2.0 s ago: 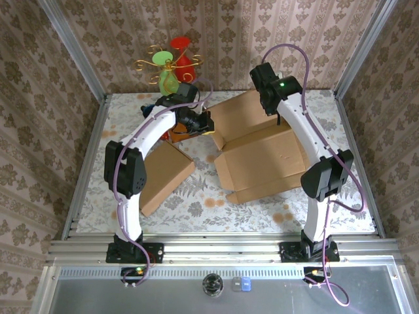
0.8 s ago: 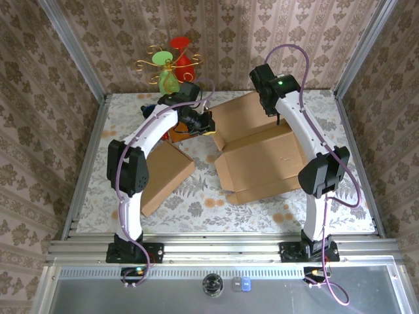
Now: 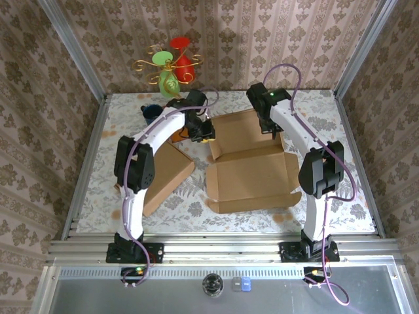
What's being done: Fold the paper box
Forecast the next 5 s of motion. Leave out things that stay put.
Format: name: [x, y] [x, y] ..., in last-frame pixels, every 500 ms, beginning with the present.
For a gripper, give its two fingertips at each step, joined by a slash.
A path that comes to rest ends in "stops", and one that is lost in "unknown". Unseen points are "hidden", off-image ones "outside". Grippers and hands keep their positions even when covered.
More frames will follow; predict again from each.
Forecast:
foldable cardboard box with flaps: [251, 164] [250, 166] [247, 167] [245, 169] [249, 170] [250, 171] [253, 169] [256, 157] [258, 145] [261, 143] [260, 141]
robot's left gripper: [210, 140]/[213, 139] [210, 144]/[214, 144] [208, 143]/[212, 143] [210, 143]/[211, 143] [210, 145]/[222, 145] [213, 147]/[226, 146] [210, 148]/[224, 146] [207, 146]/[221, 143] [214, 175]/[227, 167] [229, 162]/[236, 156] [229, 152]/[230, 152]
robot's right gripper: [280, 128]/[281, 128] [280, 133]/[281, 133] [279, 136]/[280, 136] [278, 139]/[279, 139] [282, 141]/[283, 141] [284, 142]/[285, 142] [289, 145]/[290, 145] [297, 146]/[297, 146] [302, 148]/[303, 148] [303, 149]/[303, 149] [299, 152]/[304, 156]

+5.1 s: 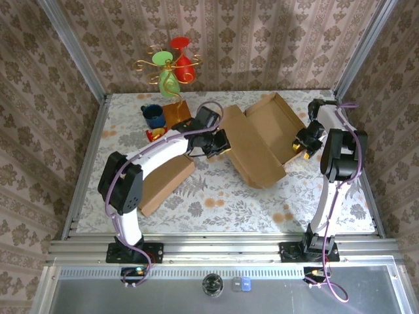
foldable cardboard box with flaps: [260, 141] [253, 138] [245, 140] [240, 142] [237, 144] [235, 147] [235, 147] [244, 142] [258, 137] [262, 140] [262, 141]
red plastic goblet: [183, 61] [183, 61] [183, 61] [183, 61] [183, 61] [183, 61] [183, 61] [183, 61] [183, 61] [173, 60] [166, 61]
robot's left gripper: [228, 149]/[229, 148] [217, 137]/[218, 136] [209, 131]/[210, 131] [201, 130]/[202, 130] [200, 128]/[201, 128] [200, 127]/[200, 128] [196, 124]/[206, 130] [201, 112]/[216, 115] [186, 132]/[200, 132] [205, 125]/[216, 121] [205, 138]/[216, 134]
robot's right gripper: [297, 151]/[304, 156] [289, 135]/[298, 145] [286, 130]/[297, 136] [276, 124]/[286, 124] [266, 123]/[276, 114] [266, 125]/[270, 119] [270, 128]/[270, 127] [283, 144]/[284, 144] [296, 148]/[297, 148] [300, 152]/[301, 152] [300, 152]/[301, 152]

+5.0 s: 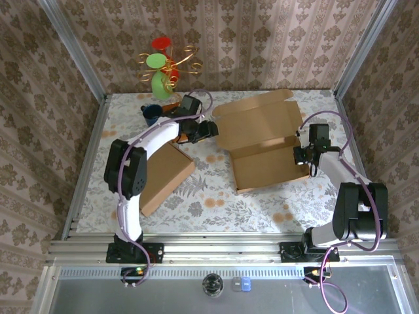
foldable cardboard box with flaps: [262, 141] [263, 141] [263, 142] [263, 144] [262, 146] [255, 150] [247, 154] [245, 154] [245, 154] [246, 152] [249, 149]
robot's left gripper: [205, 138]/[216, 134] [208, 140]/[217, 135] [214, 134]/[222, 129] [218, 127]/[224, 124] [221, 126]/[221, 126] [219, 118]/[219, 118] [213, 123]/[213, 123] [211, 123]/[212, 123] [211, 122]/[212, 123] [210, 122]/[211, 122] [206, 123]/[213, 124]
robot's right gripper: [300, 152]/[301, 152] [301, 153]/[302, 153] [301, 155]/[302, 155] [301, 155]/[301, 154] [300, 156]/[300, 156] [293, 147]/[304, 147] [291, 133]/[301, 133] [286, 131]/[292, 132] [286, 133]/[292, 134] [286, 132]/[286, 132] [292, 128]/[292, 128]

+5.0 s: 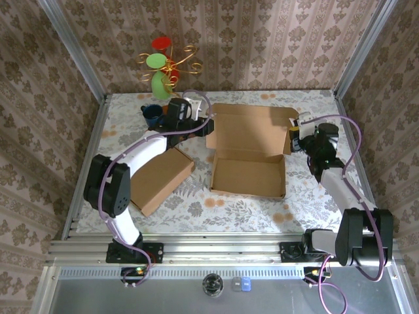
foldable cardboard box with flaps: [249, 149] [249, 151] [249, 151] [248, 152] [249, 153] [249, 152] [247, 149] [245, 146] [243, 146] [242, 149] [242, 154]
robot's left gripper: [206, 123]/[213, 124] [201, 126]/[211, 129] [198, 120]/[208, 123] [209, 120]/[216, 123] [210, 129]/[213, 130] [211, 128]/[211, 128] [211, 119]/[211, 119] [210, 119]/[211, 119] [208, 119]/[208, 119] [210, 120]/[210, 120] [213, 121]/[213, 121]
robot's right gripper: [292, 128]/[292, 128] [291, 131]/[292, 131] [291, 130]/[291, 129] [290, 130]/[290, 130] [290, 130]/[290, 130] [286, 129]/[289, 128] [281, 125]/[293, 128] [310, 97]/[318, 108] [287, 123]/[292, 134] [279, 127]/[283, 138] [279, 132]/[283, 144]

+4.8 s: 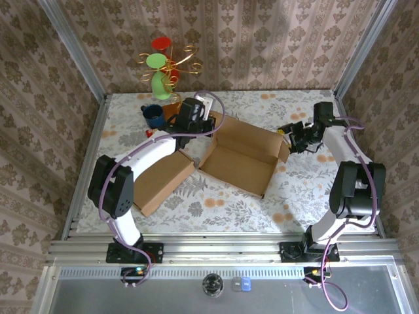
robot's left gripper: [213, 121]/[213, 121] [211, 120]/[211, 120] [211, 120]/[211, 120] [211, 119]/[211, 119] [211, 125]/[215, 125] [211, 136]/[214, 135] [211, 145]/[216, 144] [211, 151]/[218, 149] [208, 157]/[218, 155] [193, 136]/[209, 136] [191, 128]/[215, 129]
robot's right gripper: [277, 134]/[281, 146] [284, 135]/[287, 147] [281, 138]/[283, 151] [276, 136]/[276, 149] [276, 136]/[277, 145] [272, 138]/[275, 145] [274, 141]/[279, 147] [275, 143]/[280, 148] [275, 143]/[283, 152] [286, 136]/[292, 147] [285, 139]/[292, 150]

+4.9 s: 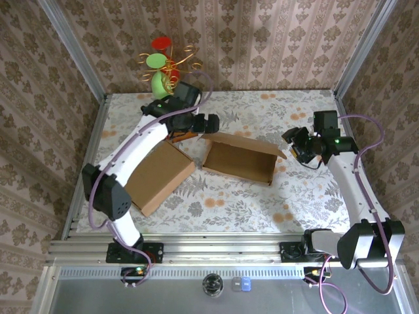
foldable cardboard box with flaps: [241, 157] [240, 158] [242, 158] [244, 158] [245, 158] [245, 158] [245, 158] [245, 160] [244, 162] [242, 165] [241, 168]
robot's left gripper: [190, 126]/[214, 126] [193, 143]/[214, 144] [202, 158]/[222, 157] [205, 153]/[227, 156] [182, 120]/[200, 117] [197, 148]/[211, 145] [204, 155]/[218, 154] [206, 158]/[217, 157] [207, 160]/[215, 159] [210, 155]/[214, 155] [210, 153]/[212, 153]
robot's right gripper: [284, 139]/[292, 150] [282, 142]/[289, 153] [278, 148]/[287, 158] [287, 147]/[297, 157] [308, 146]/[323, 161] [278, 161]/[293, 173] [275, 160]/[290, 170] [274, 161]/[287, 170] [276, 158]/[288, 167] [278, 152]/[288, 163] [275, 161]/[284, 173]

